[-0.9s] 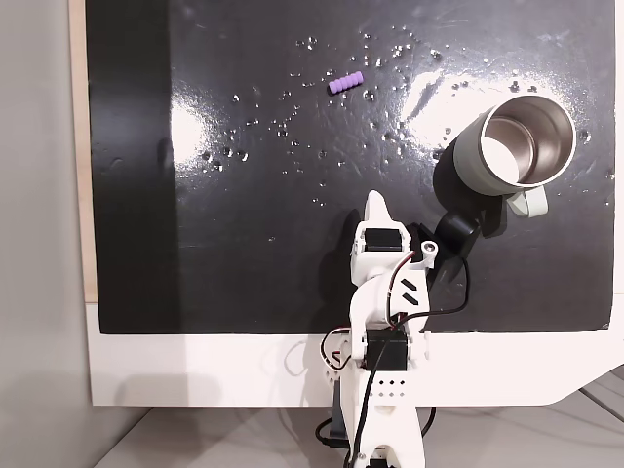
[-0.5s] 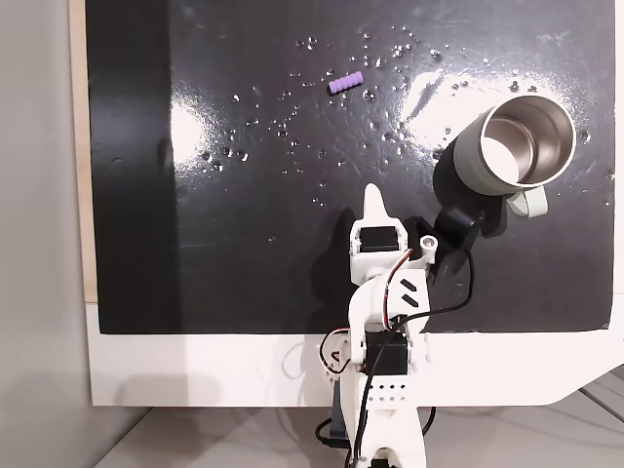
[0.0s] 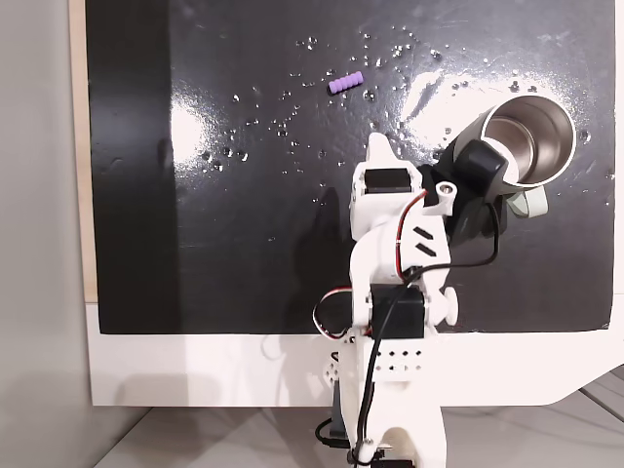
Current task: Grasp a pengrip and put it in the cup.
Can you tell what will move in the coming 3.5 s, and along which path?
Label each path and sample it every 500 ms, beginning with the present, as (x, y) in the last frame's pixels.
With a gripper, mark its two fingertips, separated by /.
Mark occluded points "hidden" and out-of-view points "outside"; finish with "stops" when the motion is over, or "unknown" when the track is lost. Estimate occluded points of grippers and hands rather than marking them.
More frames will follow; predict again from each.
purple pen grip: (345, 83) hidden hidden hidden hidden hidden hidden (517, 136)
gripper: (377, 141)/(378, 141) (374, 96)/(378, 75) (354, 86)/(359, 59) (352, 93)/(356, 69) (344, 98)/(345, 94) (358, 83)/(358, 82) (421, 81)/(421, 80) (519, 145)/(519, 144)

